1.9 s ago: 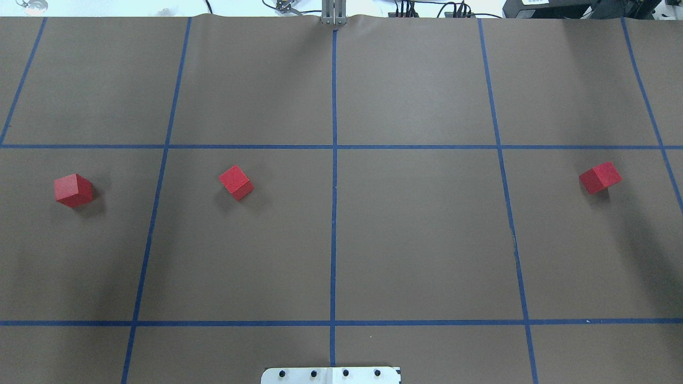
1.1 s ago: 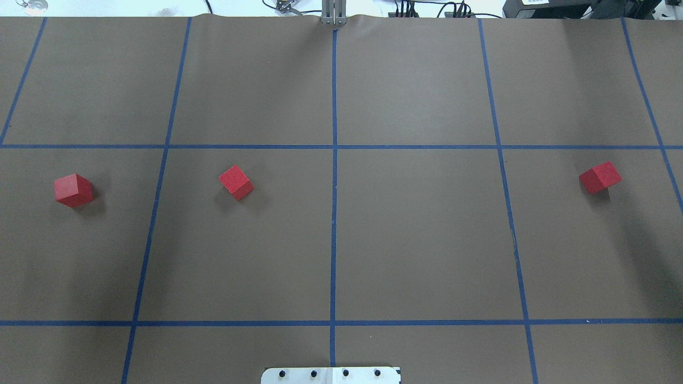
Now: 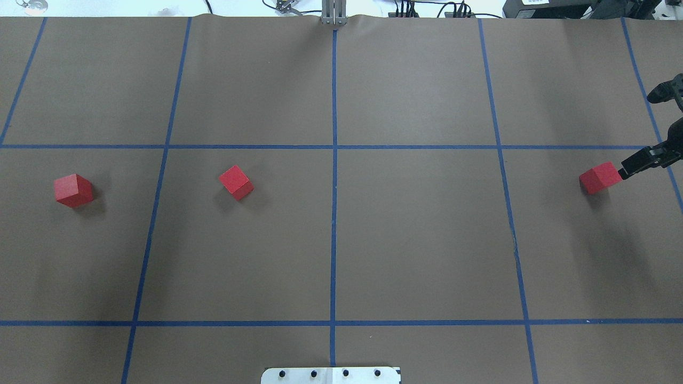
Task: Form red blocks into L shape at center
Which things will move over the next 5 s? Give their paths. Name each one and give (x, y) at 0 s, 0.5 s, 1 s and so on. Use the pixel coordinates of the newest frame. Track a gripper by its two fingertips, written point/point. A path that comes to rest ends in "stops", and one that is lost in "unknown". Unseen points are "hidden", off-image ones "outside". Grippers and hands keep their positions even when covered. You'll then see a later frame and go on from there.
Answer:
red cube: (600, 177) (600, 177) (600, 177) (600, 177) (600, 177) (600, 177) (600, 177) (594, 171) (551, 172) (472, 185) (394, 197)
robot's right gripper: (624, 174)/(661, 163) (619, 178)/(655, 167) (607, 181)/(643, 169) (600, 180)/(633, 168) (596, 183)/(629, 171) (593, 184)/(626, 172) (596, 184)/(620, 175) (584, 172)/(604, 166) (513, 158)/(535, 158) (408, 191)/(432, 194) (356, 205)/(380, 208)

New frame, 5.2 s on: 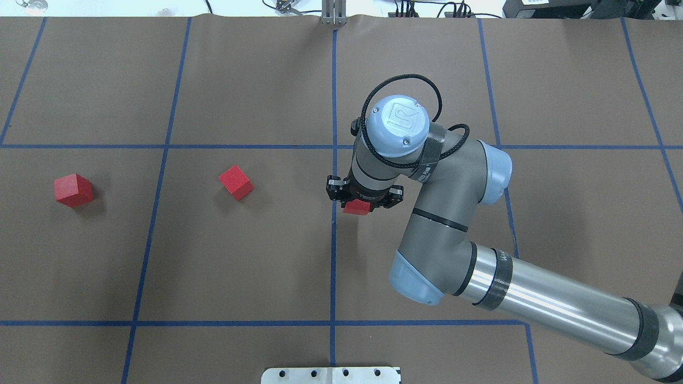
red cube: (357, 203) (348, 206) (341, 210) (338, 213) (337, 216) (335, 215) stops
robot's left gripper: outside outside outside outside outside outside outside outside outside (21, 141)/(65, 121) (177, 187)/(216, 164)
robot's right gripper: (347, 205)/(370, 208) (334, 208)/(358, 211) (331, 213)/(355, 216) (329, 217)/(352, 219) (328, 220)/(351, 222) (325, 220)/(348, 222) (323, 220)/(346, 222) (316, 218)/(351, 221) (316, 205)/(358, 209) (378, 174)/(424, 178) (429, 162)/(475, 163)

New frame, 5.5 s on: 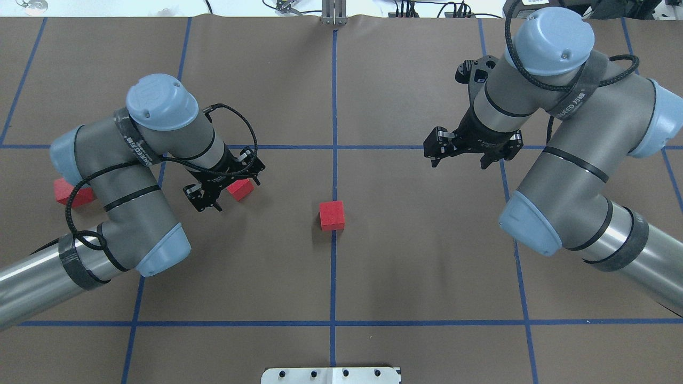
red cube: (238, 186) (238, 186) (238, 186) (238, 186) (238, 186) (238, 186) (258, 180) (282, 174) (304, 173) (318, 179) (325, 186)
robot's left gripper: (221, 206)/(256, 183) (222, 204)/(256, 182) (223, 202)/(255, 180) (226, 196)/(253, 178) (226, 191)/(250, 175) (226, 188)/(247, 174) (241, 177)/(262, 168) (272, 173)/(295, 170) (297, 168)/(319, 168) (310, 178)/(332, 177) (315, 185)/(337, 184)
robot's right gripper: (435, 163)/(480, 164) (435, 163)/(480, 164) (434, 163)/(479, 164) (434, 163)/(479, 164) (435, 163)/(480, 165) (435, 164)/(480, 165) (435, 163)/(480, 164) (444, 166)/(489, 167) (450, 168)/(494, 169) stops

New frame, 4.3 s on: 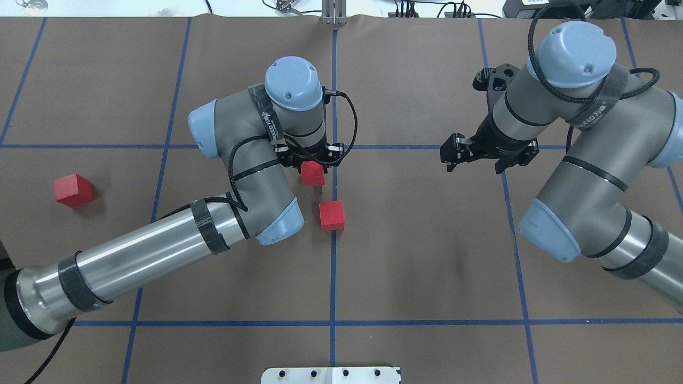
red cube: (313, 173) (324, 185) (327, 188) (330, 190) stops
robot's left gripper: (306, 173)/(328, 173) (314, 183)/(336, 182) (317, 187)/(339, 186) (319, 189)/(341, 189) (320, 191)/(342, 190) (320, 191)/(342, 191) (320, 191)/(342, 191) (321, 195)/(343, 195) (322, 195)/(344, 196) (321, 195)/(344, 196) (314, 191)/(352, 192)

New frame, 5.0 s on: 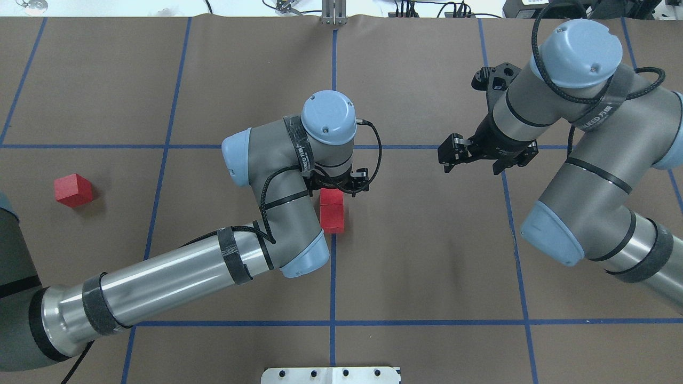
robot's left gripper: (313, 192)/(352, 193) (297, 180)/(340, 180) (183, 177)/(228, 174) (73, 166)/(118, 157) (39, 174)/(84, 160) (36, 183)/(79, 169) (45, 182)/(86, 167) (49, 181)/(88, 166) (52, 185)/(90, 169) (57, 190)/(93, 176) (56, 191)/(91, 178)

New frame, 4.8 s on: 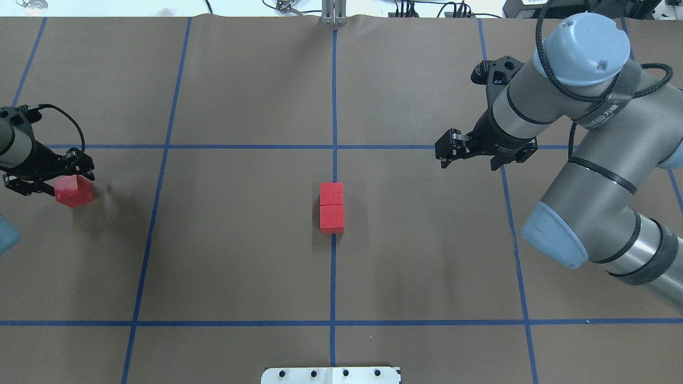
red cube: (74, 190) (74, 190) (78, 188) (85, 184) (102, 175) (180, 157) (248, 175) (296, 190) (299, 189) (301, 193) (304, 196)
robot's left gripper: (56, 191)/(92, 177) (58, 191)/(90, 179) (60, 191)/(90, 180) (68, 189)/(91, 181) (92, 175)/(112, 162) (176, 164)/(191, 145) (258, 200)/(266, 178) (288, 200)/(292, 179) (292, 200)/(292, 179) (296, 207)/(295, 186) (298, 209)/(298, 188)
robot's right gripper: (445, 164)/(490, 166) (445, 164)/(490, 166) (446, 165)/(492, 167) (447, 166)/(492, 167) (448, 166)/(493, 167) (450, 165)/(495, 167) (457, 168)/(503, 170) stops

